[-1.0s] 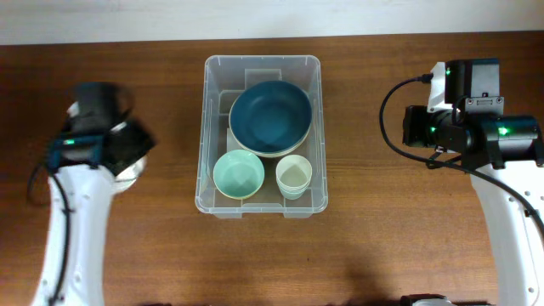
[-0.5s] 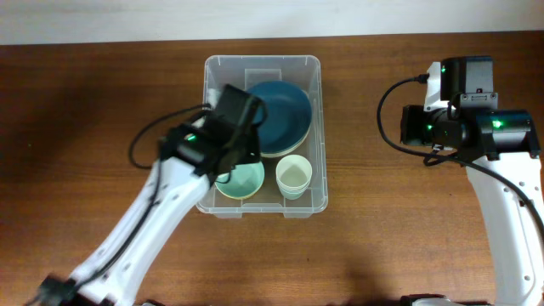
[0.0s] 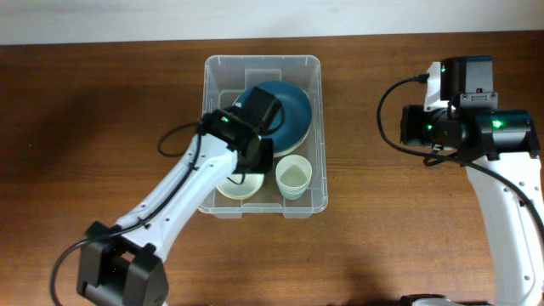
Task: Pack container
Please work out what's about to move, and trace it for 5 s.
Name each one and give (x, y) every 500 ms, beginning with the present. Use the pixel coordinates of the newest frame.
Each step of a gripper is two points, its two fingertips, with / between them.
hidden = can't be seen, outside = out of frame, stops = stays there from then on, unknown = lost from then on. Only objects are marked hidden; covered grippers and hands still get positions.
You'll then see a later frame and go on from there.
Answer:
robot's left gripper: (245, 164)/(261, 164) (118, 108)/(159, 91) (108, 127)/(152, 109) (113, 146)/(162, 130) (108, 226)/(157, 208) (114, 252)/(163, 235) (114, 253)/(163, 235) (114, 253)/(163, 235) (114, 253)/(163, 235) (114, 253)/(163, 235) (120, 233)/(166, 217)
robot's right gripper: (403, 124)/(429, 124) (397, 109)/(429, 110) (377, 111)/(421, 111) (396, 140)/(445, 143) (395, 188)/(441, 194) (388, 193)/(433, 197) (398, 200)/(448, 201) (392, 182)/(440, 183) (389, 185)/(436, 185) stops

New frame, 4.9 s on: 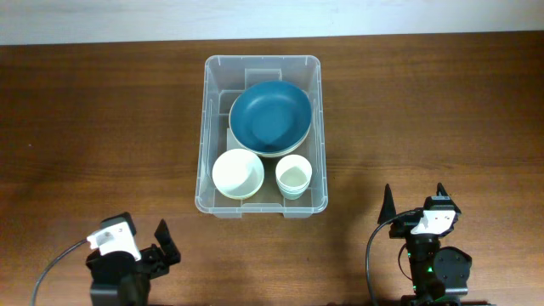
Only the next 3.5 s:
robot's left gripper: (117, 238)/(164, 221) (133, 194)/(181, 192) (139, 193)/(187, 195) (135, 189)/(185, 191) (139, 193)/(187, 195) stops

